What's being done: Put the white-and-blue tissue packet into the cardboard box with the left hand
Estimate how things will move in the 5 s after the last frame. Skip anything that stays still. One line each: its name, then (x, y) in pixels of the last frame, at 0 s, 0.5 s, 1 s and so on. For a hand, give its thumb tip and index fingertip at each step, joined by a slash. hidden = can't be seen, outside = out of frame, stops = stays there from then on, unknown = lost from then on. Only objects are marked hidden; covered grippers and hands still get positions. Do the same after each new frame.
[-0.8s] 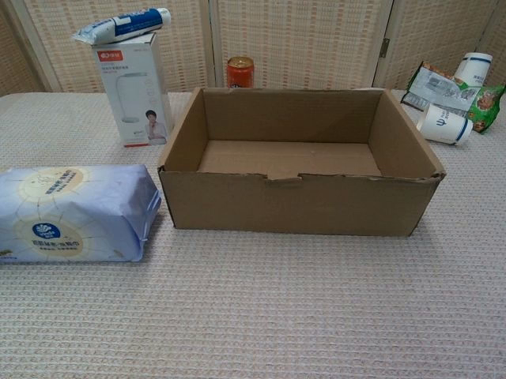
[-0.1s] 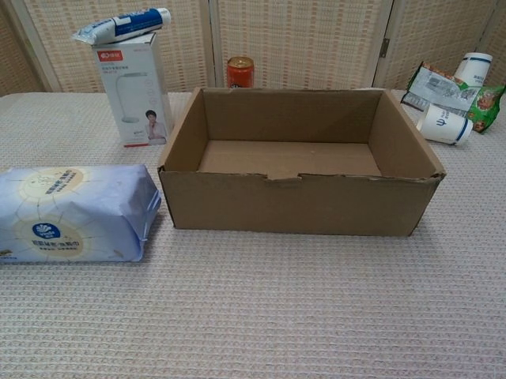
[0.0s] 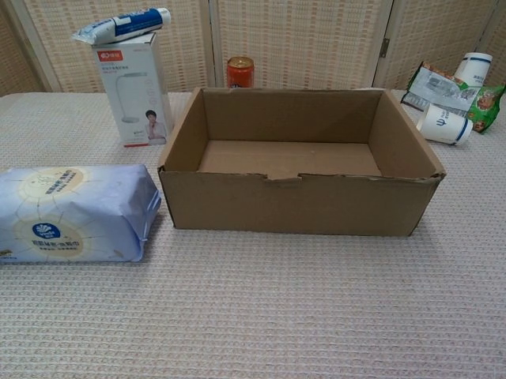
white-and-blue tissue packet: (70, 213) (70, 213) (70, 213) (70, 213) (70, 213) (69, 212) (47, 205) (18, 144) (63, 81) (163, 80) (246, 91)
left robot hand: outside outside (16, 233)/(68, 142) (48, 241)/(97, 154) (65, 245)/(113, 162) (71, 247)/(117, 171) (63, 222)/(95, 162) (34, 165)/(67, 100) (85, 103)/(120, 33) (184, 101)/(219, 30) (258, 110)/(287, 39)

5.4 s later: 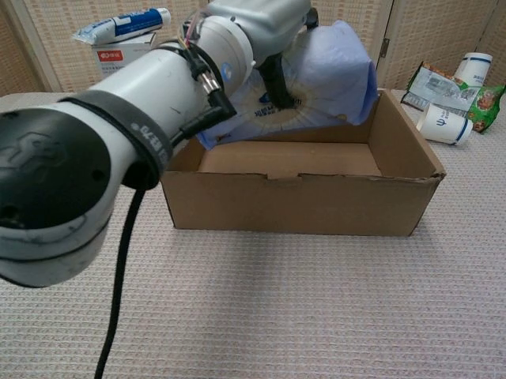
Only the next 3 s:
white-and-blue tissue packet: (285, 88) (296, 111) (324, 157) stops
left robot hand: (293, 105)/(316, 32) (301, 123)/(337, 33) (241, 92)/(274, 13) (102, 111)/(122, 40) (0, 182)/(9, 100) outside outside

